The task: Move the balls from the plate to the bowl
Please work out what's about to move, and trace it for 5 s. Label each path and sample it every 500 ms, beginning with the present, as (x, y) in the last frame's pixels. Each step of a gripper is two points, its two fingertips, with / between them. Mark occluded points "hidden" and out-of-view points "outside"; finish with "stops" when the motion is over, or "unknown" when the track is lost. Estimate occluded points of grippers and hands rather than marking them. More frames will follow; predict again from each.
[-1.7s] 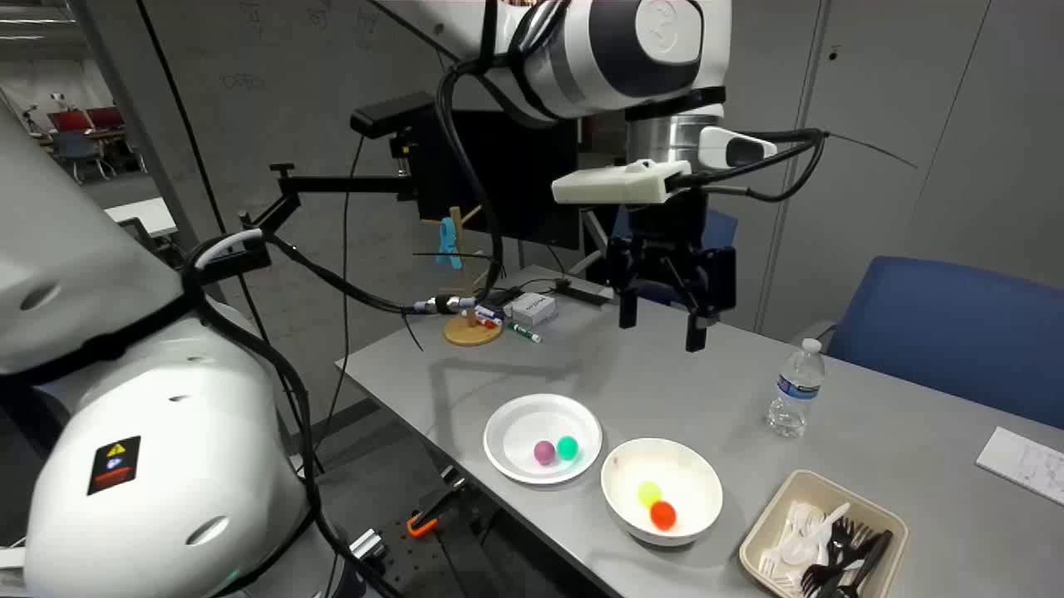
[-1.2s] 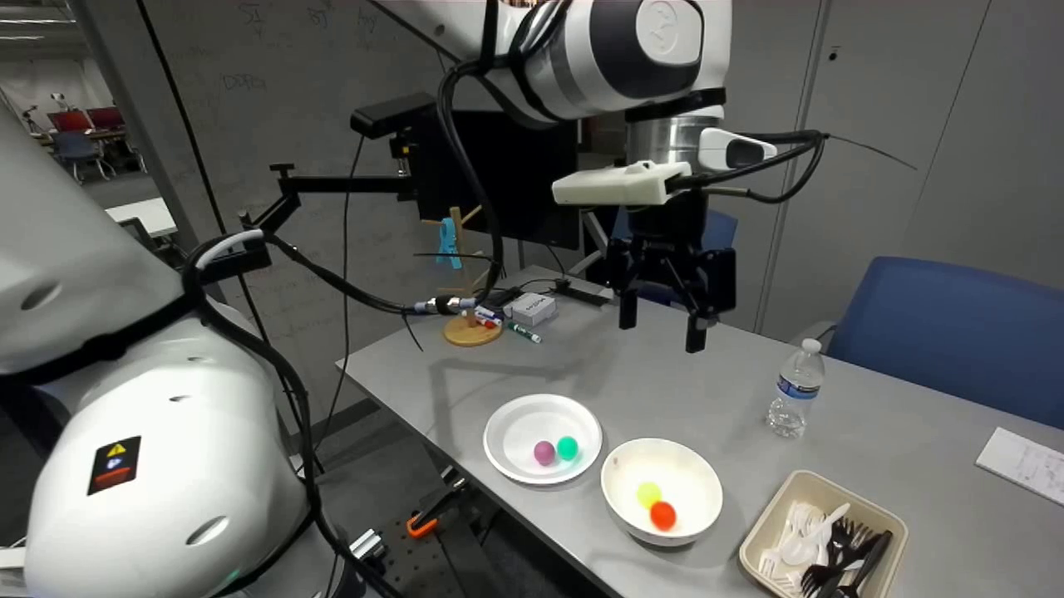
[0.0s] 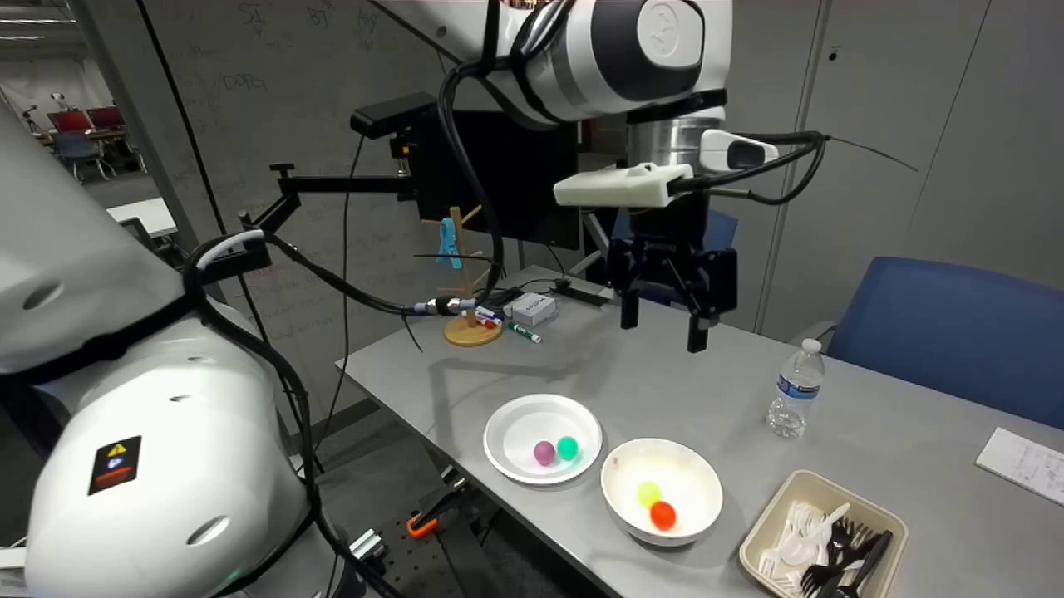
gripper: (698, 350)/(636, 330) (705, 338)/(643, 316) (702, 272)/(639, 254) (701, 278)/(639, 259) (668, 324)/(611, 303) (638, 368)/(589, 342) (625, 377)/(580, 349) (622, 380)/(578, 352) (587, 388)/(551, 361) (586, 408)/(557, 379) (574, 429)/(549, 398)

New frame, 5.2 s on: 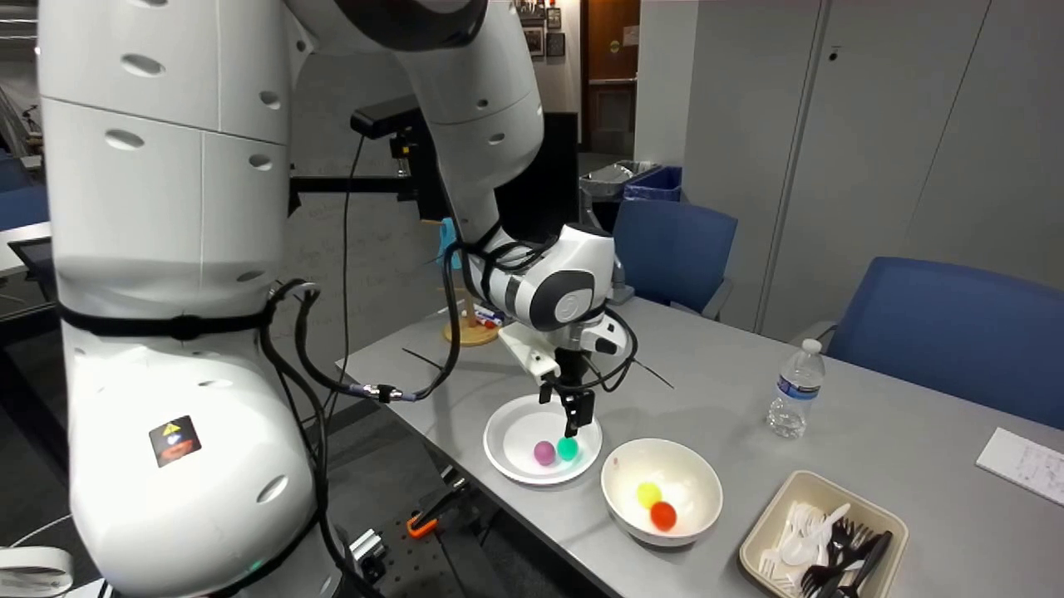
green ball: (567, 448) (567, 448) (567, 448) (567, 448) (567, 448) (567, 448) (567, 446) (571, 434) (576, 421) (594, 412) (627, 409)
gripper: (570, 434)/(546, 403) (577, 444)/(553, 412) (586, 456)/(563, 423) (578, 459)/(554, 427) (583, 456)/(559, 425) (585, 456)/(561, 426) (578, 455)/(559, 431) (574, 452)/(563, 438) (583, 440)/(571, 428) (598, 412)/(584, 401) (640, 416)/(624, 403)

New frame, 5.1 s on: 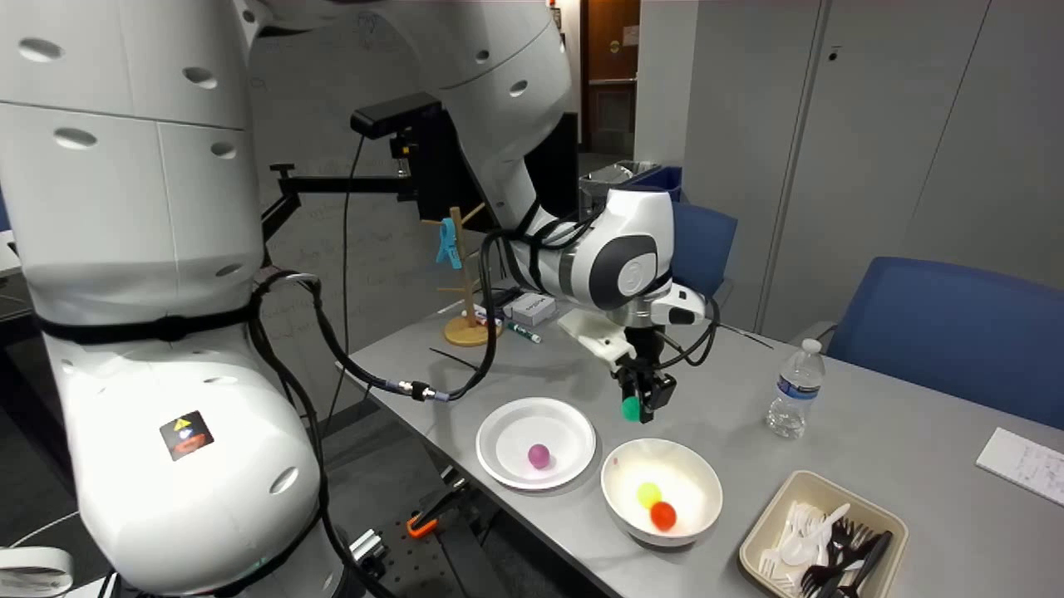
green ball: (632, 409) (645, 419) (653, 438) (659, 464) (660, 473) (672, 488) (670, 500) stops
gripper: (646, 419)/(630, 406) (656, 426)/(640, 412) (666, 450)/(650, 434) (673, 477)/(657, 459) (675, 481)/(657, 460) (684, 485)/(652, 446) (682, 484)/(651, 445) (665, 456)/(635, 419) (623, 424)/(594, 391) (592, 424)/(565, 392) (571, 440)/(544, 407)

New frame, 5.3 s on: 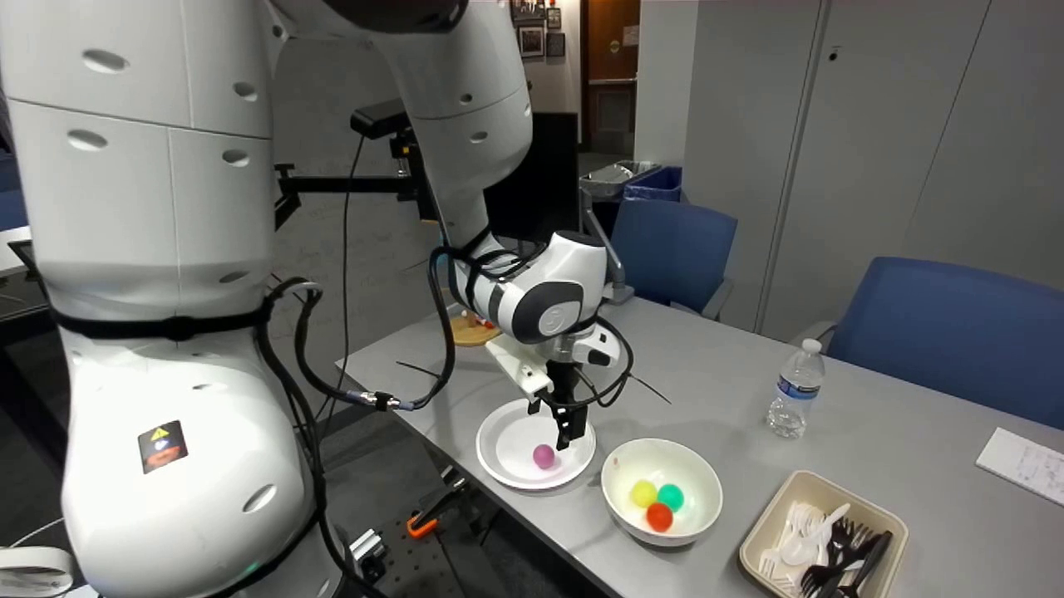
purple ball: (544, 457) (544, 457) (544, 457) (544, 457) (544, 457) (557, 446) (583, 422) (628, 426) (665, 447) (681, 460) (682, 470)
gripper: (562, 446)/(535, 414) (560, 456)/(533, 424) (561, 461)/(534, 429) (559, 466)/(536, 438) (553, 466)/(540, 449) (559, 462)/(547, 447) (584, 430)/(571, 416) (642, 431)/(625, 418) (676, 462)/(659, 446) (695, 471)/(678, 453) (700, 476)/(673, 450)

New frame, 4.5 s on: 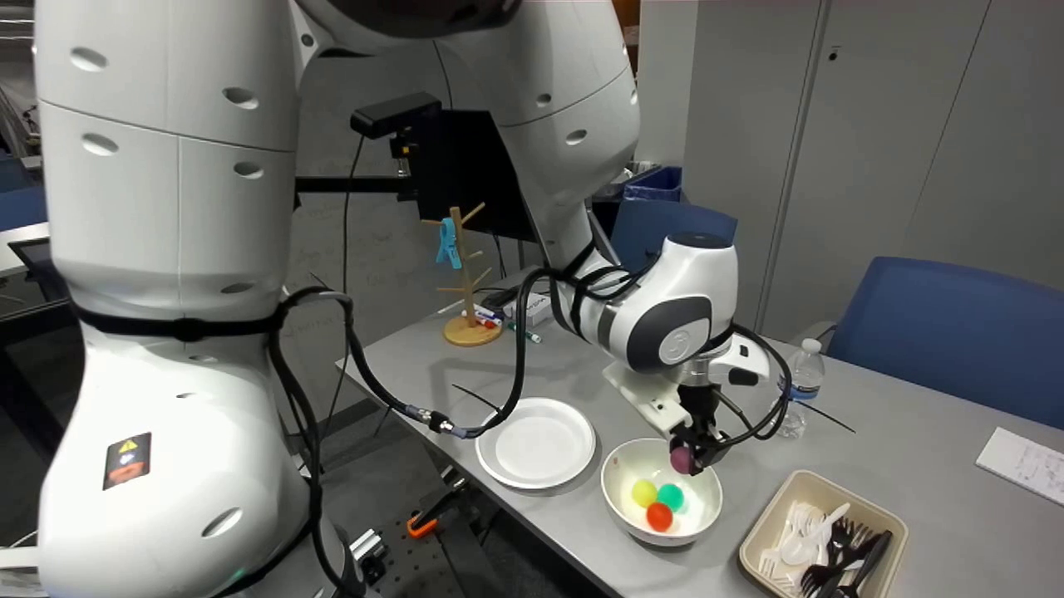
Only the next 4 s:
purple ball: (682, 460) (682, 471) (662, 482) stops
gripper: (695, 471)/(678, 453) (700, 477)/(673, 449) (707, 481)/(668, 441) (688, 473)/(651, 435) (677, 441)/(639, 406) (681, 418)/(637, 388) stops

